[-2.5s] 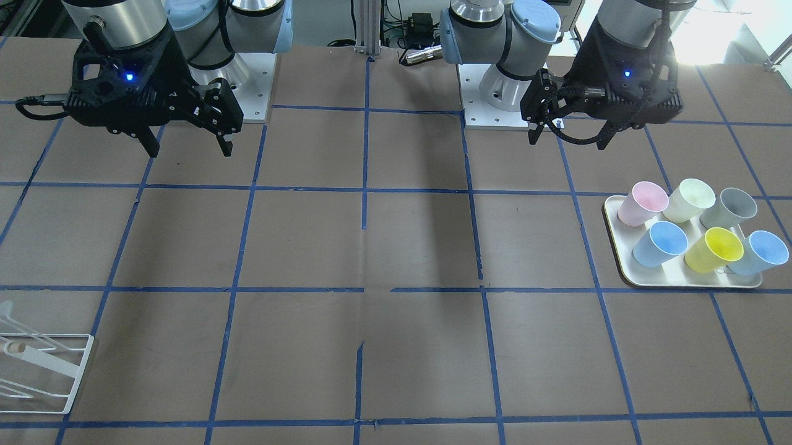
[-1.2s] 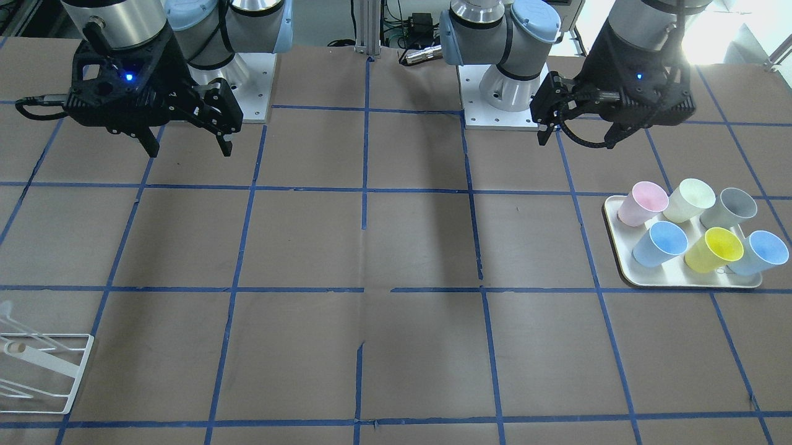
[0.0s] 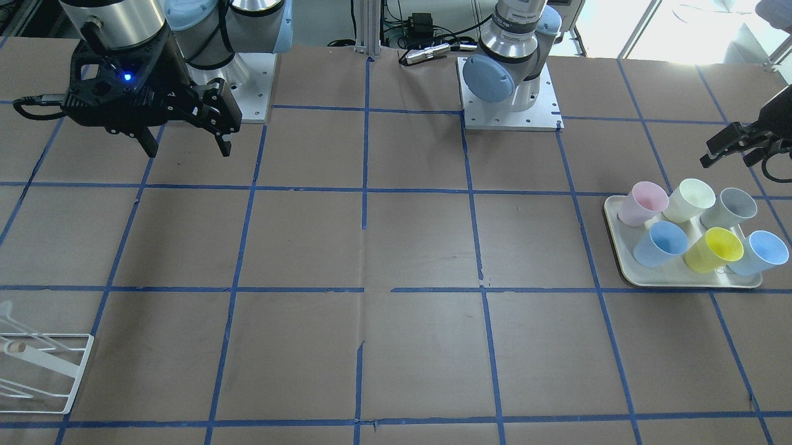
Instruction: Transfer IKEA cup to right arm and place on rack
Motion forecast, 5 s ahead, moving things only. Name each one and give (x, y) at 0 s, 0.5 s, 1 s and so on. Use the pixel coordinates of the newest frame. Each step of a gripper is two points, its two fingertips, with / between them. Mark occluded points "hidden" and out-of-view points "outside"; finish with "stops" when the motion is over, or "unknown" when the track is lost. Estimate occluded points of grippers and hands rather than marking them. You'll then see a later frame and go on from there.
robot's left gripper: (745, 163)/(705, 164) (739, 177)/(701, 176) (733, 185)/(698, 186) (731, 191)/(697, 192) (727, 193)/(696, 194) (730, 191)/(698, 192) (730, 188)/(699, 193) (730, 184)/(700, 191) (726, 184)/(698, 192) (717, 188)/(697, 193) (708, 192)/(702, 194)

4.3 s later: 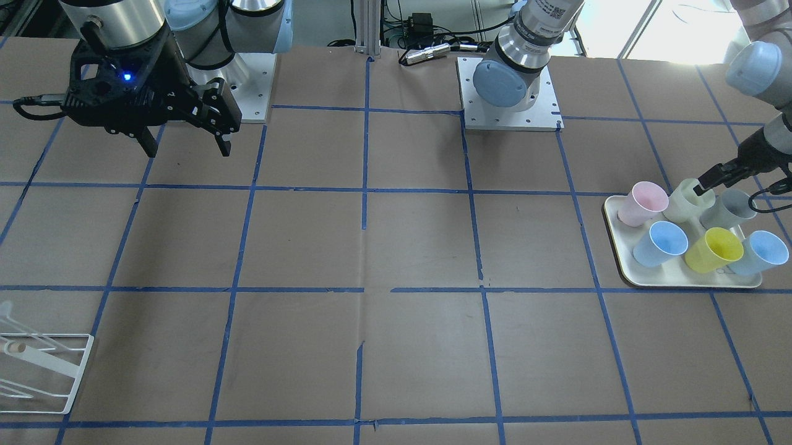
white plastic cup: (689, 200) (690, 200) (695, 194) (709, 179) (723, 164) (679, 148) (612, 134) (489, 138) (393, 107) (329, 88) (312, 84)
robot's left gripper: (722, 186)/(697, 193) (712, 190)/(699, 194) (709, 191)/(708, 192) (713, 181)/(712, 182) (740, 161)/(739, 161) (735, 132)/(734, 132) (635, 140)/(634, 139) (498, 150)/(498, 149) (386, 124)/(386, 123) (341, 112)/(341, 111) (313, 107)/(313, 106)
robot's right gripper: (225, 153)/(158, 154) (225, 153)/(158, 154) (225, 153)/(158, 154) (225, 153)/(158, 155) (225, 153)/(158, 155) (224, 153)/(158, 154) (213, 148)/(146, 149) (170, 141)/(106, 139) (122, 131)/(67, 131) (89, 112)/(60, 117) (105, 76)/(100, 85)

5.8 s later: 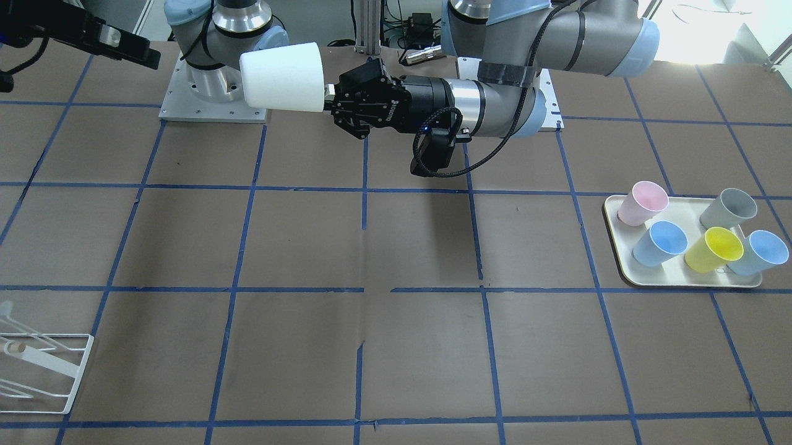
white plastic cup: (283, 78) (283, 78) (282, 78) (283, 78) (283, 78) (283, 78) (283, 78) (284, 78) (284, 79) (284, 79) (236, 95)
robot's left gripper: (298, 99)/(298, 97) (297, 98)/(297, 97) (297, 98)/(297, 97) (297, 98)/(297, 97) (297, 99)/(297, 98) (297, 100)/(297, 98) (297, 100)/(297, 98) (297, 100)/(297, 98) (297, 101)/(297, 97) (297, 109)/(299, 88) (304, 112)/(309, 79)
robot's right gripper: (149, 53)/(160, 62) (199, 59)/(203, 66) (216, 61)/(219, 69) (248, 63)/(246, 72) (253, 65)/(252, 75) (255, 69)/(253, 79) (270, 68)/(266, 79) (273, 71)/(269, 80) (277, 74)/(272, 81) (276, 74)/(272, 81) (252, 94)/(248, 100)

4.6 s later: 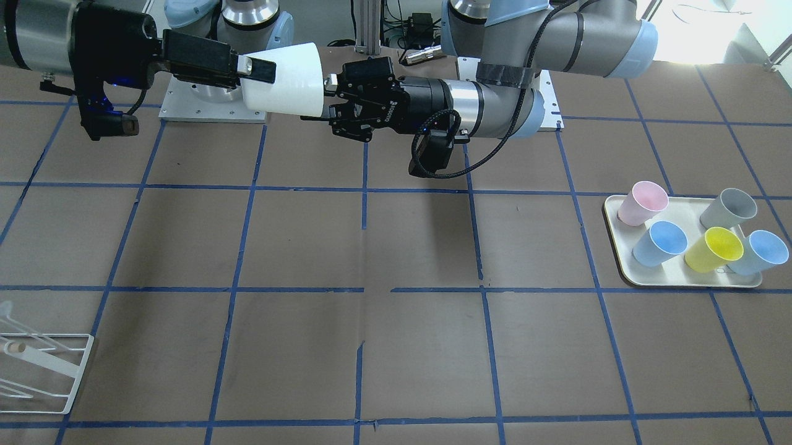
white plastic cup: (283, 79) (227, 98) (171, 118) (111, 137) (59, 175) (27, 242) (1, 300) (5, 310) (10, 320) (21, 318) (28, 316)
robot's left gripper: (297, 109)/(300, 87) (307, 113)/(312, 78) (349, 138)/(353, 99) (386, 166)/(384, 133) (453, 205)/(426, 191) (553, 213)/(506, 214) (589, 191)/(528, 196) (593, 175)/(532, 177) (587, 161)/(527, 160) stops
robot's right gripper: (276, 74)/(271, 82) (244, 98)/(239, 104) (183, 103)/(167, 107) (114, 133)/(82, 132) (48, 164)/(4, 159) (12, 247)/outside outside outside (13, 315)/outside (16, 314)/outside (12, 305)/outside

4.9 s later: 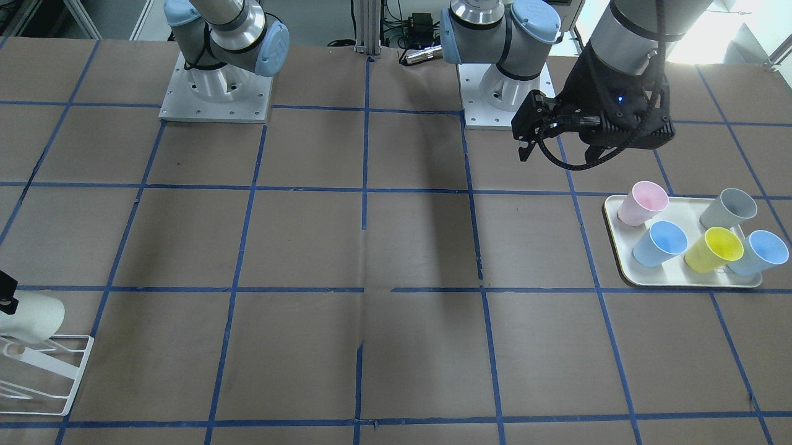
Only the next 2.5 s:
robot's right gripper: (14, 310)/outside (10, 265)/outside (26, 184)/outside (72, 150)/(18, 148) (134, 154)/(75, 152) (194, 161)/(126, 161)

